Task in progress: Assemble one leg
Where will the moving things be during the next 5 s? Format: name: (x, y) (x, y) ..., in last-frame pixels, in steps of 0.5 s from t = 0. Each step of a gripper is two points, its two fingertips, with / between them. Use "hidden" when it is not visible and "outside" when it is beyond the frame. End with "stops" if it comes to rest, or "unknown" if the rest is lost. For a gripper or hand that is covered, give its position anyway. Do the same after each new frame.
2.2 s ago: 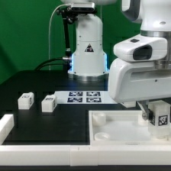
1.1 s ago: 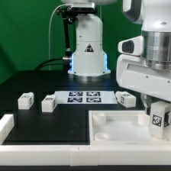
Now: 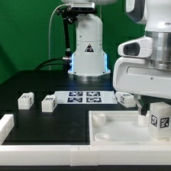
gripper: (147, 116)/outside (148, 119)/outside (146, 120)/outside (153, 119)/(168, 118) (153, 117)/(168, 120) (157, 116)/(168, 121) (149, 114)/outside (149, 118)/outside (147, 121)/outside (149, 121)/(168, 118) (152, 119)/(167, 120)

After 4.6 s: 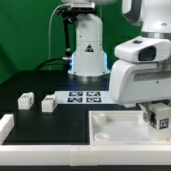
gripper: (149, 121)/(168, 118) (151, 119)/(167, 120) (155, 118)/(168, 122) (159, 116)/(169, 123) (152, 114)/outside (148, 117)/outside (146, 119)/outside (146, 121)/outside (154, 120)/(168, 119) (154, 118)/(168, 121) (156, 117)/(166, 122)

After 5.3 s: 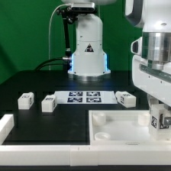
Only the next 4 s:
white table leg with tags: (161, 123) (160, 123) (160, 123) (160, 123) (159, 123) (157, 123) (160, 123) (151, 123) (145, 123)
white square tabletop: (130, 129) (130, 129) (130, 129) (130, 129) (129, 129) (129, 129) (130, 129) (123, 128) (117, 126)
gripper: (157, 117)/(165, 123) (150, 115)/outside (144, 117)/outside (144, 119)/outside (143, 122)/(169, 118) (150, 120)/(163, 119) (152, 120)/(168, 121) (146, 118)/(161, 122) (134, 117)/(147, 122)

